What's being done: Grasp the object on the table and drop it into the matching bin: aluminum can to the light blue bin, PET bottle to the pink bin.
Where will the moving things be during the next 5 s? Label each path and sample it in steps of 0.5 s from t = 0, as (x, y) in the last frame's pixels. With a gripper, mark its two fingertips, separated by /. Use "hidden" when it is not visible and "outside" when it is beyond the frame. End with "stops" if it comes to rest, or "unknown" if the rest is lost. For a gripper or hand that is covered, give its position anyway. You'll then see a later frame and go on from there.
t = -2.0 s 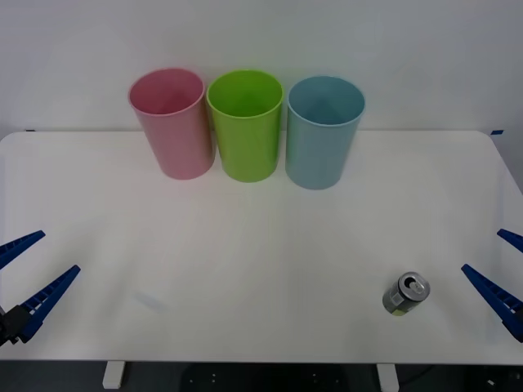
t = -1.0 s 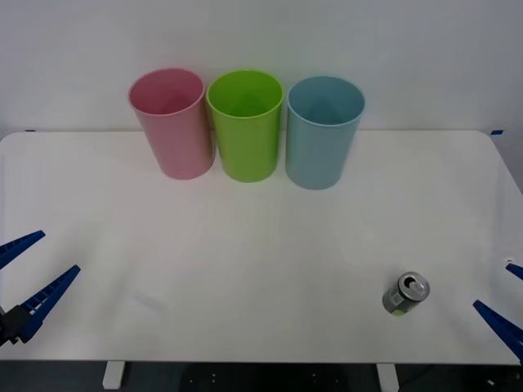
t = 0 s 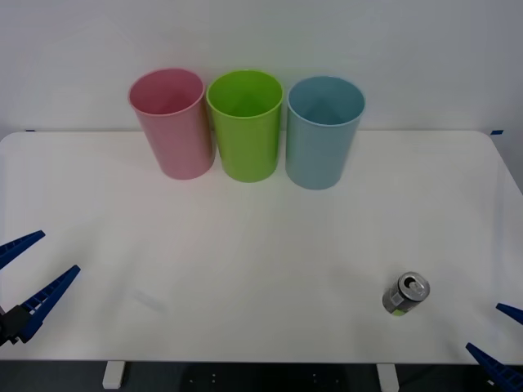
black aluminum can: (406, 294) (406, 294) (406, 294) (406, 294) (406, 294) (406, 294) (406, 294) (407, 287) (413, 270) (425, 239) (437, 210)
robot's right gripper: (474, 344)/(501, 308) (448, 345)/(475, 310) (423, 334)/(452, 303) (400, 318)/(431, 292) (383, 304)/(416, 280) (375, 296)/(409, 272) (382, 290)/(402, 276) (393, 280)/(395, 278) (399, 260)/(402, 258) (409, 223)/(412, 221) (420, 199)/(423, 197)

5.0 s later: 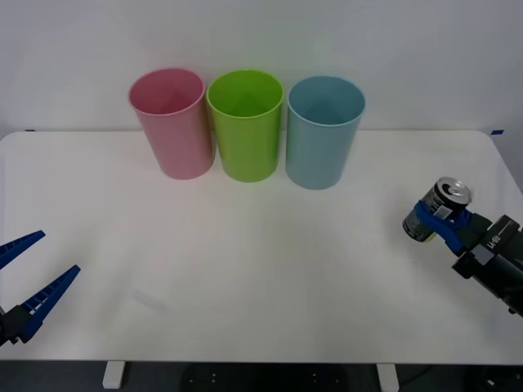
black aluminum can: (437, 210) (438, 167) (425, 109) (383, 74) (349, 54) (334, 47) (330, 48) hidden hidden hidden hidden
robot's right gripper: (420, 199)/(423, 197) (421, 157)/(423, 155) (408, 99)/(410, 97) (366, 64)/(369, 62) (335, 45)/(338, 44) (322, 37)/(326, 37) (314, 39)/(330, 36) (301, 43)/(343, 34) (321, 58)/(361, 46) (361, 97)/(398, 78) (400, 154)/(436, 123)

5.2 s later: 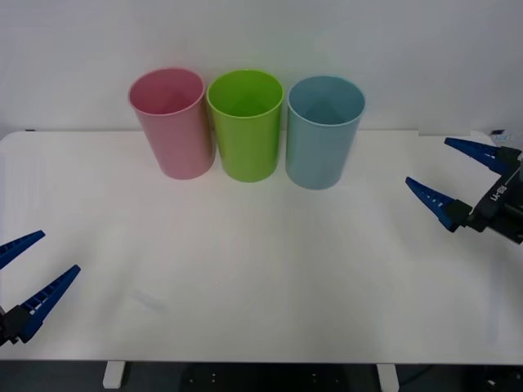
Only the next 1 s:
robot's right gripper: (410, 177)/(446, 142) (426, 225)/(463, 186) (424, 267)/(456, 226)

